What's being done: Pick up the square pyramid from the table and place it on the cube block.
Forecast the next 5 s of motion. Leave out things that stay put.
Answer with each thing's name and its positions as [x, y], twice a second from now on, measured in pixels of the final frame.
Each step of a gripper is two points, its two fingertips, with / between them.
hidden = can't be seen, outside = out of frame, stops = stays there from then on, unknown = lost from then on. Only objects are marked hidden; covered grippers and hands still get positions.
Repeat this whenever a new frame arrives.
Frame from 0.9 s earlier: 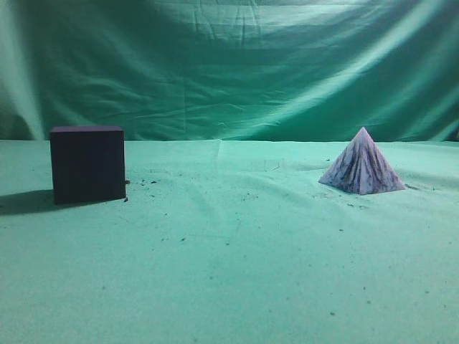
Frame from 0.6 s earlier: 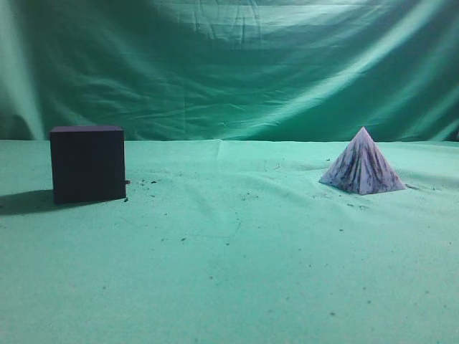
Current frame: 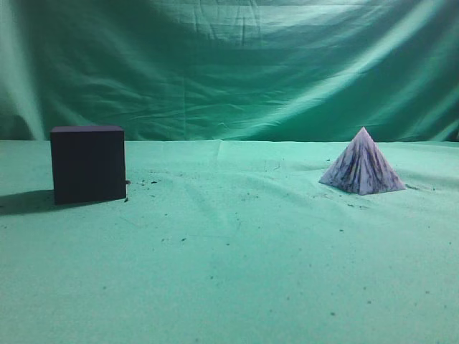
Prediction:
marbled square pyramid: [362, 165] [362, 165] [362, 165] [362, 165] [362, 165] [363, 159] [365, 151] [362, 141] [254, 125] [146, 109] [85, 100]
black robot gripper: outside outside outside outside [333, 135]/[408, 131] [336, 140]/[403, 136] [340, 149]/[396, 144] [341, 157]/[384, 151] [230, 143]/[277, 137] [120, 129]/[170, 123] [67, 92]/[98, 90]

